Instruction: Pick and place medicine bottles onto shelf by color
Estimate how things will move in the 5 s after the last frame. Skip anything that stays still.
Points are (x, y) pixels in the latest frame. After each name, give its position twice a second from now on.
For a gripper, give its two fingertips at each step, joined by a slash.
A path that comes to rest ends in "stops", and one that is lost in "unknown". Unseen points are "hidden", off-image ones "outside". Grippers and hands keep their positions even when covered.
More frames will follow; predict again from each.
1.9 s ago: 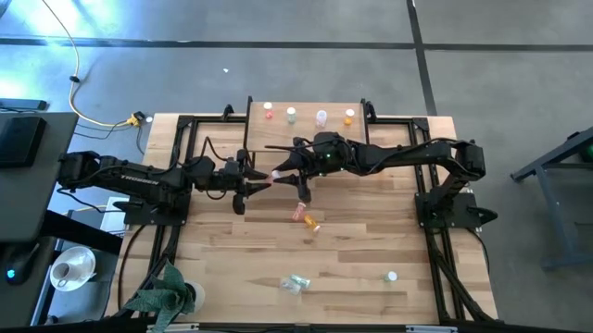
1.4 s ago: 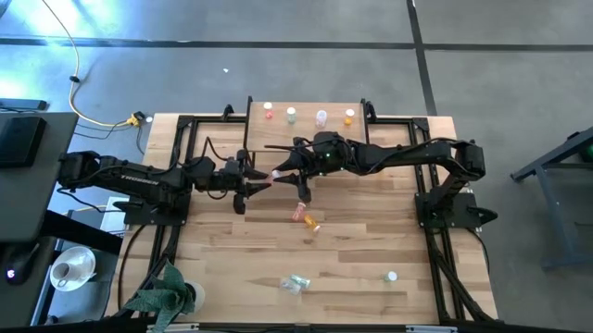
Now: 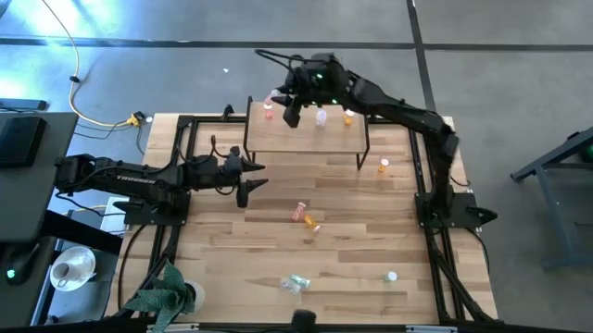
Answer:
pink bottle with white cap: (271, 97) (272, 113) (270, 122) (267, 125) stops
robot's right gripper: (273, 98)/(275, 92) (272, 121)/(273, 115) (268, 126)/(269, 121) (266, 130)/(267, 124) (266, 129)/(267, 124) (266, 130)/(267, 121) (265, 129)/(267, 119) (273, 124)/(274, 114) (296, 159)/(296, 150) (310, 185)/(309, 176) (322, 193)/(323, 183)

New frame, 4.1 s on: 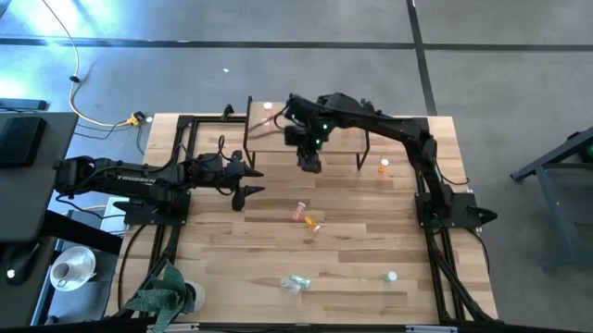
robot's left gripper: (263, 176)/(264, 188) (262, 174)/(264, 185) (254, 169)/(258, 180) (229, 158)/(236, 169) (216, 156)/(224, 165) (222, 156)/(224, 168) (227, 156)/(230, 167) (227, 154)/(230, 164) (227, 156)/(230, 165) (227, 158)/(229, 164) (221, 151)/(224, 157)
robot's right gripper: (298, 165)/(298, 156) (311, 188)/(310, 179) (324, 193)/(324, 183) (324, 189)/(326, 179) (324, 185)/(326, 175) stops

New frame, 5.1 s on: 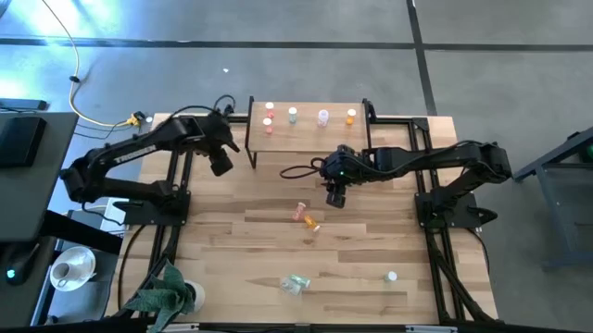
white medicine bottle: hidden (223, 130) (238, 142) (261, 161) (278, 180) (293, 201) (303, 213) (306, 213) stops
robot's left gripper: (219, 148)/(223, 154) (212, 128)/(217, 134) (231, 136)/(234, 143) (259, 155)/(261, 162) (283, 175)/(283, 183) (298, 196)/(296, 204) (299, 208)/(297, 216) (302, 209)/(300, 217) (304, 205)/(302, 214) stops
robot's right gripper: (322, 184)/(324, 174) (319, 179)/(321, 168) (324, 179)/(325, 168) (348, 186)/(351, 175) (341, 204)/(343, 193) (331, 208)/(332, 197) (320, 215)/(320, 199) (308, 218)/(307, 202) (307, 222)/(306, 206) (307, 218)/(306, 207) (307, 216)/(307, 208)

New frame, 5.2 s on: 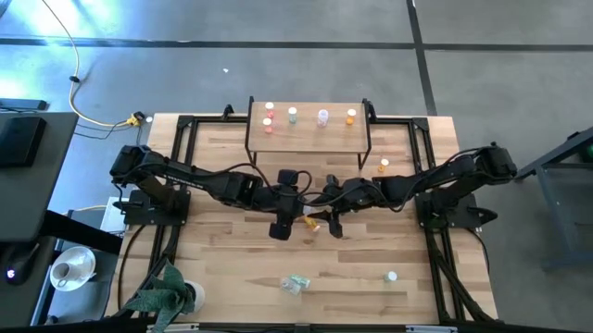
white medicine bottle: (309, 211) (307, 199) (326, 162) (348, 139) (343, 144) (327, 141) (319, 132) (322, 128) stops
robot's left gripper: (305, 200)/(304, 212) (293, 184)/(293, 200) (295, 189)/(294, 204) (302, 195)/(300, 210) (301, 188)/(299, 203) (296, 176)/(295, 191) (292, 172)/(292, 185) stops
robot's right gripper: (308, 216)/(307, 207) (309, 205)/(309, 196) (325, 169)/(327, 159) (344, 143)/(348, 134) (341, 151)/(345, 144) (322, 146)/(327, 140) (314, 135)/(321, 131) (316, 132)/(324, 128) stops

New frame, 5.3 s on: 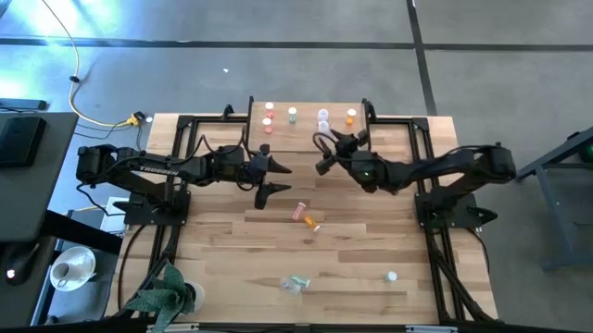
robot's left gripper: (292, 173)/(291, 186) (291, 178)/(290, 192) (291, 186)/(290, 200) stops
robot's right gripper: (319, 137)/(329, 130) (336, 165)/(343, 155) (361, 164)/(369, 156) (385, 154)/(396, 148) (387, 152)/(398, 150) (387, 151)/(398, 151) (383, 156)/(392, 157) (382, 159)/(391, 159) stops

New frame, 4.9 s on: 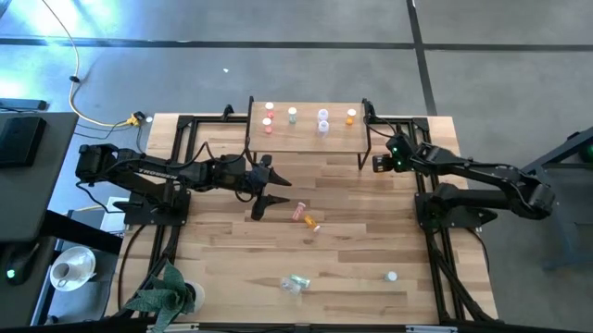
robot's right gripper: (382, 162)/(387, 161) (381, 161)/(386, 161) (387, 141)/(392, 140) (383, 111)/(389, 111) (358, 122)/(363, 120) (349, 130)/(354, 128) (349, 129)/(354, 127) (348, 129)/(353, 127) (347, 130)/(354, 127) (346, 124)/(355, 120) (354, 142)/(360, 135)

